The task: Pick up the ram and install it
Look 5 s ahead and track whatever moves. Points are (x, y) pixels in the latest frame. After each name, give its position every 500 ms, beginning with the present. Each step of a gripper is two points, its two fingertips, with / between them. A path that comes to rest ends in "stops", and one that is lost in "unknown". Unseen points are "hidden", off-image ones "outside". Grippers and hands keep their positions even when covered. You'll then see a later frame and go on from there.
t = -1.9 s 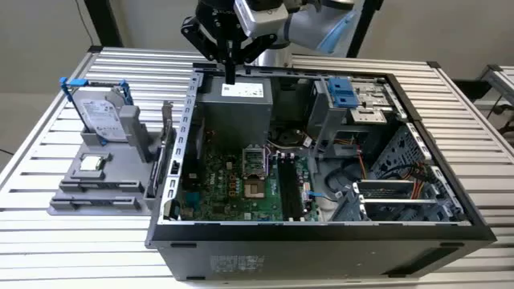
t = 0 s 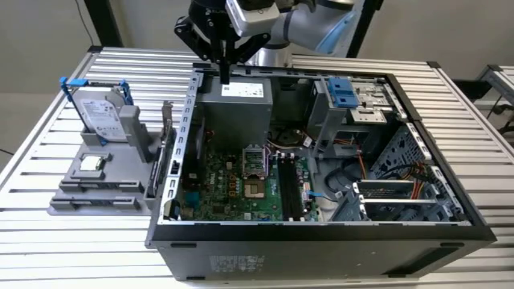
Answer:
gripper: (227, 81)/(227, 81) (222, 81)/(222, 81) (217, 80)/(217, 80) (212, 80)/(212, 80) (207, 80)/(207, 80) (202, 80)/(202, 80) (197, 80)/(197, 80) (194, 80)/(194, 80) (189, 80)/(189, 80) (183, 79)/(183, 79) (174, 79)/(174, 79)

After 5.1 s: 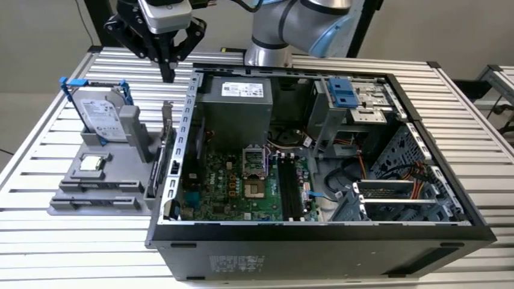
gripper: (172, 79)/(172, 79) (165, 79)/(165, 79) (160, 79)/(160, 79) (154, 78)/(154, 78) (149, 78)/(149, 78) (144, 78)/(144, 78) (138, 78)/(138, 78) (131, 78)/(131, 78) (125, 77)/(125, 77) (118, 77)/(118, 77) (112, 77)/(112, 77)

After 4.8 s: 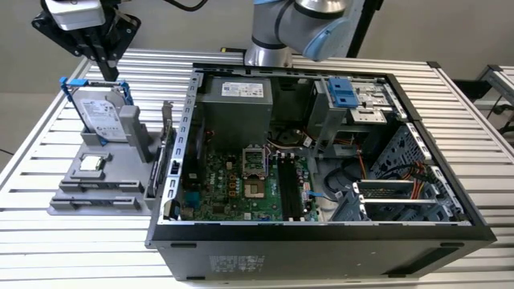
gripper: (114, 77)/(114, 77) (107, 77)/(107, 77) (101, 77)/(101, 77) (94, 76)/(94, 76) (87, 76)/(87, 76) (80, 76)/(80, 76) (79, 76)/(79, 76) (78, 77)/(78, 77) (76, 80)/(76, 80) (73, 83)/(73, 83) (69, 86)/(69, 86)

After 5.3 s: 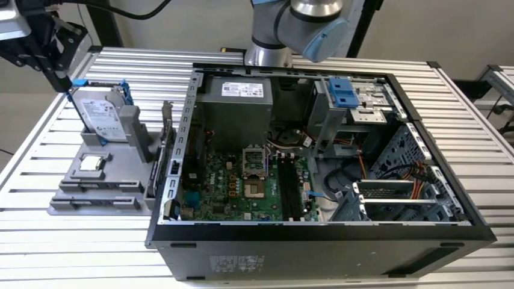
gripper: (66, 87)/(66, 87) (61, 91)/(61, 91) (55, 95)/(55, 95) (50, 99)/(50, 99) (48, 102)/(48, 102) (46, 105)/(46, 105) (43, 108)/(43, 108) (41, 112)/(41, 112) stops

